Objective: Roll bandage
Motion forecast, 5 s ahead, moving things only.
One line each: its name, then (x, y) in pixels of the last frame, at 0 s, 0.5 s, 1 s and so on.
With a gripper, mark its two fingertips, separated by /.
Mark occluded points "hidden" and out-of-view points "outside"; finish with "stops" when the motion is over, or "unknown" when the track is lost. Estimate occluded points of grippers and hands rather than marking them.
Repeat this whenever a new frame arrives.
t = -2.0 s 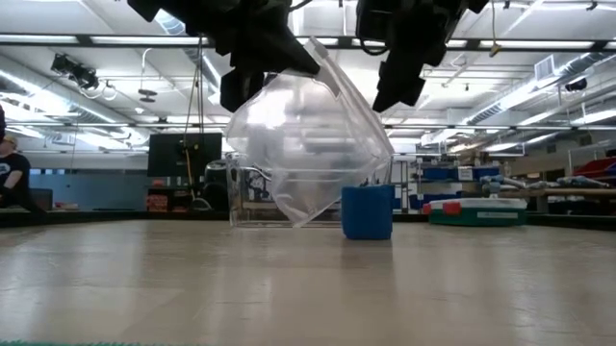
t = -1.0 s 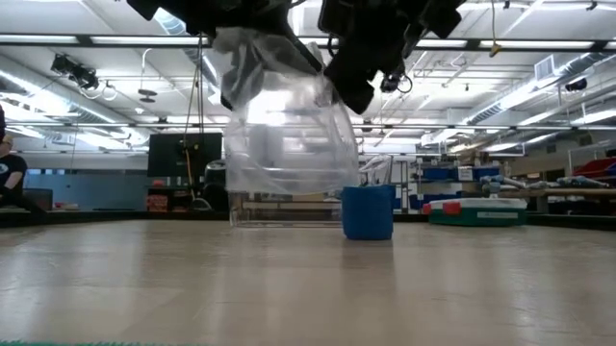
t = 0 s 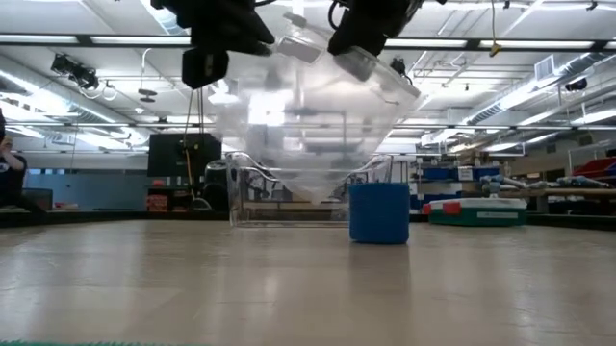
clear zipper bag: (310, 108) (325, 129) (320, 132) (307, 129) (295, 126) (284, 125) (279, 131) (282, 145) (275, 159) (253, 160) (234, 161)
robot's left gripper: (270, 52)/(272, 43) (259, 71)/(267, 43) (267, 60)/(267, 36) (282, 66)/(284, 45) (281, 69)/(281, 68) (302, 61)/(302, 61) (284, 89)/(284, 89) (273, 98)/(273, 98) (266, 99)/(266, 99) (260, 94)/(260, 94) (244, 97)/(244, 97)
robot's right gripper: (332, 49)/(332, 49) (344, 68)/(344, 68) (335, 73)/(335, 73) (320, 65)/(320, 65) (318, 56)/(314, 69) (318, 63)/(299, 93) (309, 37)/(286, 73) (317, 58)/(300, 86) (376, 94)/(360, 120) (395, 128)/(385, 153) (387, 165)/(379, 180)

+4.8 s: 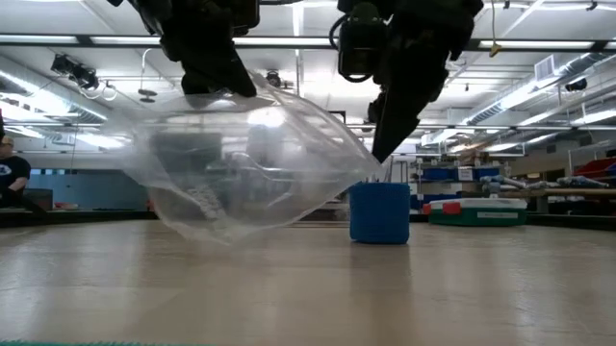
clear zipper bag: (241, 160) (227, 163) (229, 162) (232, 161) (245, 158) (267, 154) (247, 136) (252, 139) (279, 147) (292, 150) (295, 148)
blue bandage roll: (379, 213) (379, 213) (378, 198) (376, 181) (368, 151) (354, 110) (339, 93) (345, 100) (352, 88) (375, 74) (362, 80)
robot's left gripper: (251, 95)/(251, 94) (245, 97)/(245, 97) (245, 97)/(245, 97) (246, 97)/(246, 97) (254, 93)/(254, 93) (267, 87)/(267, 87) (275, 90)/(275, 90) (284, 85)/(284, 84) stops
robot's right gripper: (383, 145)/(375, 163) (380, 174)/(374, 186) (383, 213)/(377, 219) (370, 210)/(370, 210) (358, 128)/(358, 128) (348, 115)/(348, 115) (333, 100)/(333, 100) (333, 102)/(333, 102) (349, 100)/(349, 100) (369, 82)/(369, 82) (354, 76)/(354, 76)

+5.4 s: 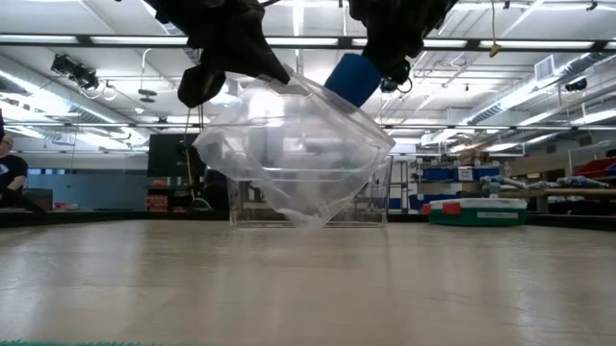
clear zipper bag: (296, 146) (284, 133) (282, 118) (268, 109) (265, 81) (280, 80) (286, 100) (296, 125) (311, 111) (325, 59) (323, 38)
blue bandage roll: (349, 86) (344, 86) (332, 78) (328, 77) (327, 66) (350, 33) (365, 41) (376, 61) (361, 76) (350, 65) (358, 49)
robot's left gripper: (285, 82)/(285, 82) (298, 68)/(298, 68) (299, 66)/(300, 66) (302, 62)/(302, 62) (310, 38)/(311, 38) (307, 35)/(307, 34) (303, 33)/(303, 32) (290, 50)/(290, 49) (299, 50)/(299, 50) (311, 36)/(311, 36) (314, 26)/(315, 25)
robot's right gripper: (348, 88)/(348, 88) (344, 89)/(344, 89) (332, 81)/(332, 81) (325, 86)/(325, 86) (316, 65)/(316, 65) (341, 39)/(341, 39) (369, 30)/(369, 30) (369, 72)/(369, 72) (356, 89)/(356, 89) (343, 69)/(343, 69) (339, 42)/(339, 42)

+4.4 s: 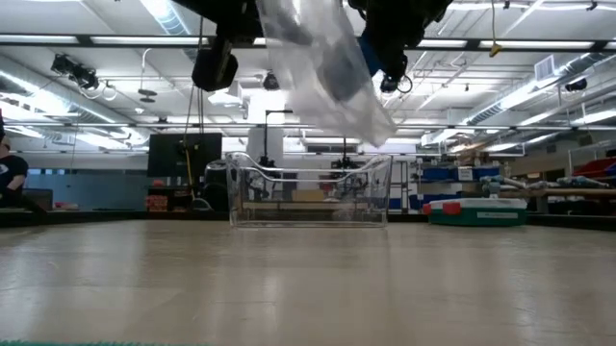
clear zipper bag: (325, 63) (324, 42) (327, 31) (306, 51) (285, 58) (287, 66) (301, 54) (326, 24) (320, 8) (316, 14) (407, 51)
blue bandage roll: (348, 68) (356, 52) (366, 42) (359, 51) (341, 40) (339, 44) (343, 30) (356, 33) (353, 7) (351, 1) (419, 21)
robot's left gripper: (307, 44)/(307, 43) (315, 27)/(315, 27) (313, 25)/(313, 25) (321, 1)/(321, 0) (320, 1)/(320, 0) (319, 5)/(320, 4) (321, 10)/(321, 10) (324, 12)/(324, 12) (325, 16)/(325, 16) (330, 20)/(330, 20) (375, 40)/(375, 39)
robot's right gripper: (344, 75)/(344, 75) (340, 54)/(340, 54) (356, 50)/(356, 50) (349, 60)/(349, 60) (334, 58)/(334, 58) (332, 40)/(332, 40) (335, 53)/(335, 53) (355, 27)/(355, 27) outside outside (409, 26)/(409, 26)

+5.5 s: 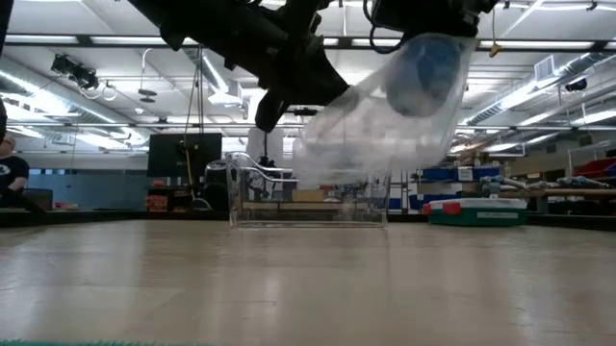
clear zipper bag: (390, 119) (410, 110) (446, 110) (451, 120) (446, 131) (436, 131) (412, 99) (398, 92) (390, 93) stops
blue bandage roll: (423, 76) (442, 72) (476, 63) (465, 102) (443, 153) (420, 184) (404, 147) (396, 136) (388, 136) (383, 138) (373, 136)
robot's left gripper: (357, 101)/(357, 100) (371, 80)/(371, 80) (413, 97)/(414, 96) (414, 92)/(414, 91) (415, 90)/(415, 90) (406, 70)/(407, 69) (382, 33)/(382, 33) (374, 36)/(374, 36) (371, 31)/(372, 31) stops
robot's right gripper: (413, 85)/(413, 85) (425, 88)/(424, 90) (475, 76)/(473, 78) (477, 71)/(460, 90) (492, 50)/(480, 67) (499, 70)/(490, 86) (438, 15)/(433, 32) (384, 20)/(382, 31) (375, 17)/(373, 27) (365, 27)/(365, 28) (378, 38)/(378, 38)

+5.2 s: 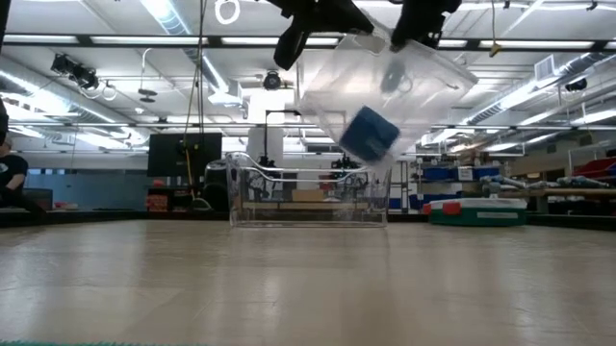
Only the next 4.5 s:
clear zipper bag: (385, 93) (377, 89) (369, 84) (363, 83) (350, 103) (325, 131) (307, 154) (312, 182) (310, 192) (311, 193)
blue bandage roll: (369, 136) (360, 128) (352, 121) (353, 117) (348, 134) (330, 150) (318, 164) (320, 197) (310, 205) (312, 205)
robot's left gripper: (370, 29)/(370, 29) (361, 28)/(361, 27) (346, 23)/(346, 23) (347, 22)/(347, 22) (339, 46)/(339, 46) (309, 93)/(309, 92) (287, 120)/(287, 120) (290, 162)/(290, 161) (284, 185)/(284, 184) (282, 183)/(293, 180)
robot's right gripper: (393, 44)/(393, 44) (430, 52)/(430, 52) (441, 56)/(441, 56) (418, 29)/(416, 45) (406, 4)/(407, 23) (406, 4)/(407, 23) (405, 4)/(406, 23) (404, 5)/(406, 24) (403, 8)/(405, 26) (402, 10)/(405, 27)

